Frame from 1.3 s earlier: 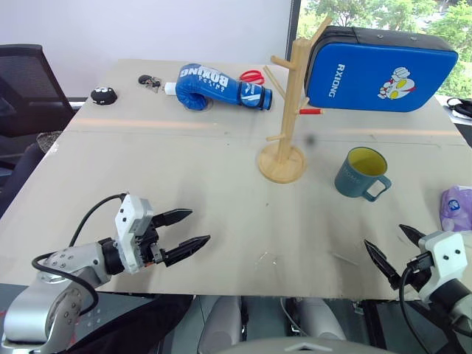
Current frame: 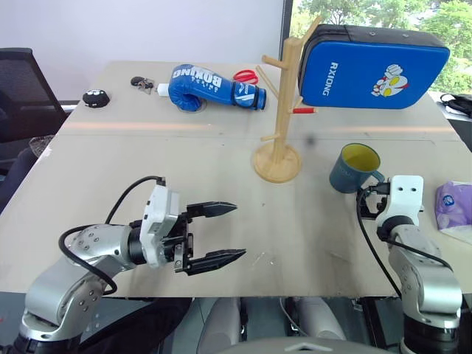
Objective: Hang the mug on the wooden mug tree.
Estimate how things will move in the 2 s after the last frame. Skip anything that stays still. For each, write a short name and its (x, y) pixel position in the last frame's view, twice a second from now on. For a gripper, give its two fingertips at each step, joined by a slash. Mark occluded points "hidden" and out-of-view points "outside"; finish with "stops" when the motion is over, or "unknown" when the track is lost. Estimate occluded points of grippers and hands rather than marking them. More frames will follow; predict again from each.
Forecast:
teal mug with yellow interior: (356, 169) (355, 171) (332, 147) (296, 139) (295, 143)
left gripper: (237, 207)/(246, 251) (227, 197)/(241, 238) (204, 192)/(217, 230) (204, 187)/(221, 223) (199, 182)/(218, 217)
right gripper: (368, 185)/(398, 182) (377, 171)/(384, 169) (353, 135)/(356, 131) (313, 122)/(316, 117) (316, 137)/(328, 114)

